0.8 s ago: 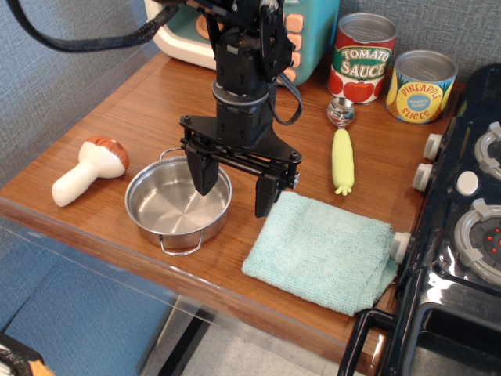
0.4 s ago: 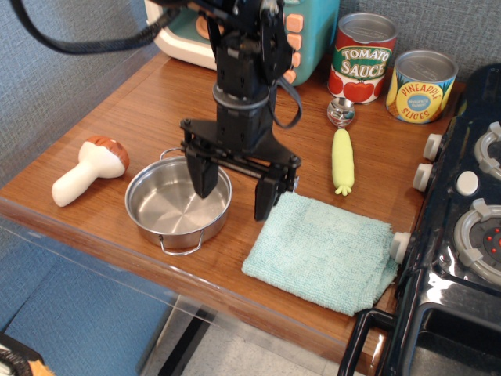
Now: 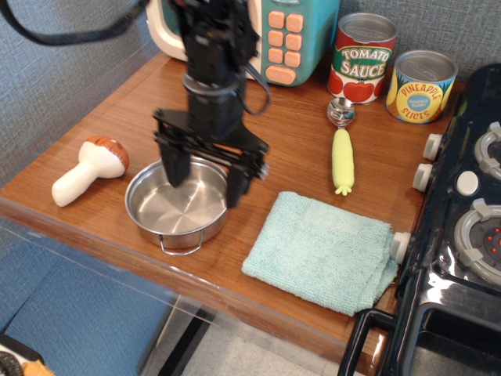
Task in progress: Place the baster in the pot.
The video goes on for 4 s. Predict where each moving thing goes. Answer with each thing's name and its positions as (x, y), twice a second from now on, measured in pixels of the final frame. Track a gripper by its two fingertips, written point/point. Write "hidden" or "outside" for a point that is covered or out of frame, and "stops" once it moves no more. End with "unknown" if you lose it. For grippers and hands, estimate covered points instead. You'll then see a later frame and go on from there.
white and brown mushroom-shaped baster: (92, 168) (92, 168) (91, 167) (89, 164) (92, 154) (126, 132) (202, 161) (174, 171) (185, 194)
black robot gripper: (175, 186)/(232, 208) (123, 161)/(175, 179) (84, 148)/(132, 162) (78, 153)/(123, 166) (85, 147)/(123, 160) (127, 126)/(162, 139) (206, 156)/(242, 170) (165, 156)/(214, 176) (171, 152)/(223, 173)

